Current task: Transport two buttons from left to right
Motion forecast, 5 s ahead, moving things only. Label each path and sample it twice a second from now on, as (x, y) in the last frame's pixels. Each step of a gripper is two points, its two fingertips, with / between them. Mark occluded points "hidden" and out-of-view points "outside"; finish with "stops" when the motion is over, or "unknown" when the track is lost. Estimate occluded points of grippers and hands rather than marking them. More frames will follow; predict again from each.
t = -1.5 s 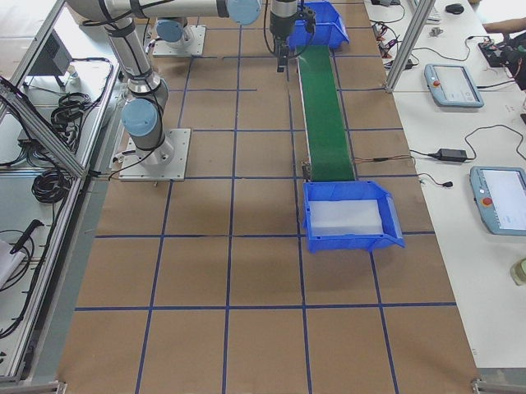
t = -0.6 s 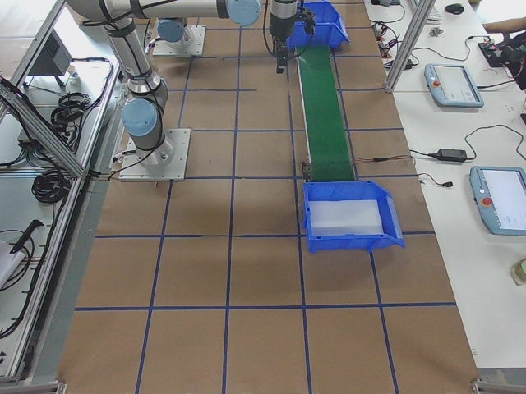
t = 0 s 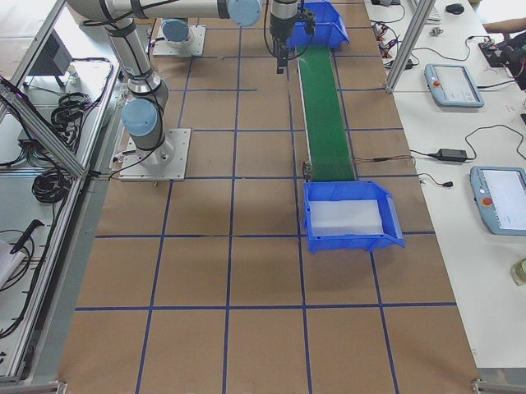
red push button: hidden hidden hidden hidden hidden hidden hidden (324, 15) (325, 19) (326, 25) (326, 32)
robot's left gripper: outside (314, 3)/(317, 12) (317, 16)/(319, 22) (316, 20)/(319, 26) (316, 23)/(318, 30) (314, 27)/(317, 34) (315, 29)/(317, 33) (318, 22)/(319, 26) outside/(321, 0) (319, 2)/(322, 6) (321, 33)/(323, 38)

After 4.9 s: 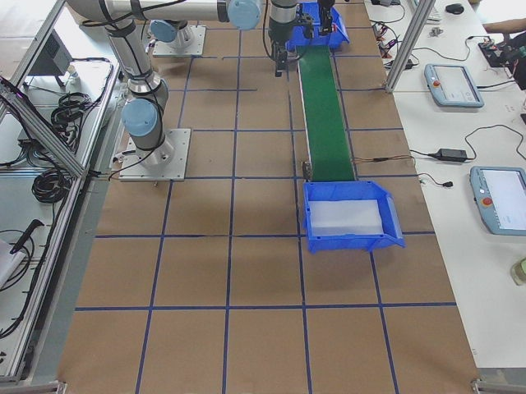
red push button: (327, 30) (323, 39) (319, 49) (317, 55) (317, 58) (317, 61) (318, 63) (318, 64) (318, 66) stops
robot's left gripper: (322, 28)/(324, 33) (318, 42)/(320, 47) (313, 47)/(314, 52) (316, 36)/(320, 46) (325, 13)/(328, 23) (327, 4)/(325, 12) (328, 4)/(320, 11) (329, 6)/(317, 13) (329, 17)/(315, 22) (327, 23)/(314, 28) (326, 25)/(312, 30)

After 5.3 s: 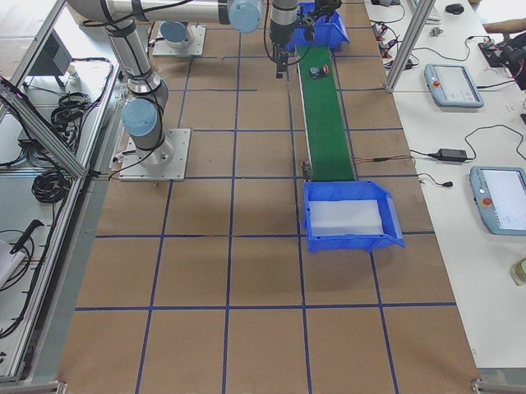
red push button: (319, 71) (319, 73) (320, 75) (320, 77) (320, 79) (320, 82) (321, 84) (321, 86) (321, 87) stops
robot's right gripper: (275, 61)/(279, 78) (280, 65)/(285, 82) (294, 78)/(298, 95) (300, 82)/(305, 99) (312, 80)/(318, 96) (320, 82)/(327, 97) (321, 81)/(328, 95) (320, 81)/(328, 95) (316, 81)/(324, 94) (314, 81)/(322, 95) (313, 84)/(321, 97)

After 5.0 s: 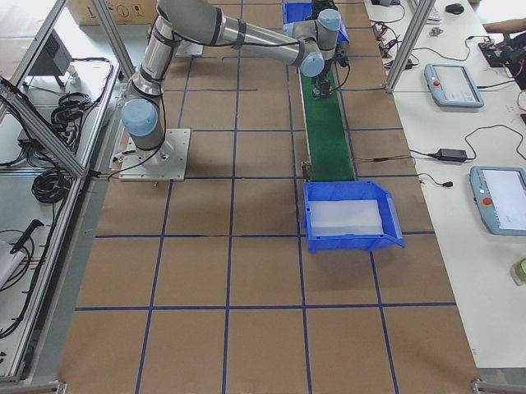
red push button: (321, 91) (323, 93) (327, 99) (332, 106) (335, 127) (338, 157) (340, 175) (341, 192) (342, 205) (342, 211) (342, 216)
yellow push button: hidden hidden hidden (310, 3) (309, 4) (307, 5) (310, 22) (314, 39) (315, 48) (315, 53) (314, 58)
robot's left gripper: (323, 33)/(310, 36) (323, 32)/(310, 35) (323, 28)/(311, 31) (322, 10)/(309, 14) outside outside/(303, 5) (318, 21)/(310, 27) (320, 36)/(314, 42) (321, 40)/(314, 46) (323, 34)/(316, 41) (324, 16)/(317, 25)
robot's right gripper: (313, 84)/(321, 97) (313, 89)/(319, 101) (313, 96)/(316, 102) (321, 104)/(325, 110) (327, 126)/(331, 133) (327, 159)/(332, 167) (325, 179)/(330, 188) (328, 192)/(334, 201) (330, 210)/(336, 219) (331, 213)/(336, 223) (332, 216)/(337, 225)

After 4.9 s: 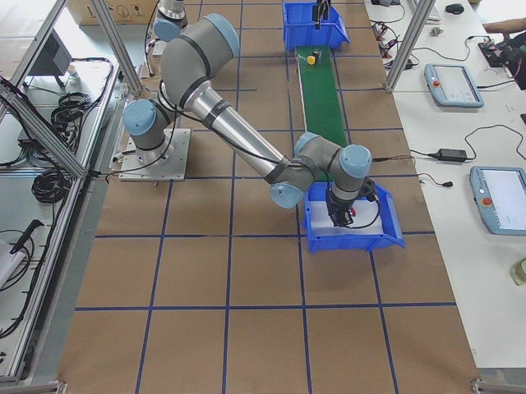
yellow push button: (314, 57) (314, 59) (315, 61) (315, 63) (315, 65) hidden hidden hidden (316, 73) stops
robot's left gripper: (324, 21)/(317, 29) (314, 1)/(308, 9) outside outside outside outside outside outside outside outside outside
robot's right gripper: (332, 215)/(337, 225) (332, 216)/(337, 226) (329, 210)/(339, 230) (331, 208)/(342, 230) (336, 201)/(348, 223) (337, 178)/(351, 200) (342, 142)/(356, 162) (343, 114)/(355, 133) (335, 93)/(345, 110) (327, 76)/(336, 92) (317, 70)/(327, 86)

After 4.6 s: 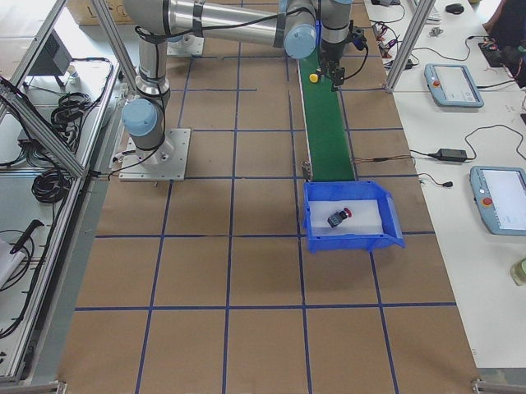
yellow push button: (316, 76) (317, 78) (317, 80) (317, 82) (318, 84) (318, 86) (318, 89) (318, 90) (318, 92) (318, 93) (323, 105)
robot's right gripper: (324, 74)/(334, 90) (315, 69)/(326, 84) (311, 68)/(323, 82) (310, 67)/(322, 80) (315, 73)/(328, 86) (318, 76)/(331, 88) (320, 75)/(332, 87) (319, 79)/(330, 91) (318, 82)/(329, 93) (318, 89)/(324, 95) (320, 93)/(325, 98)

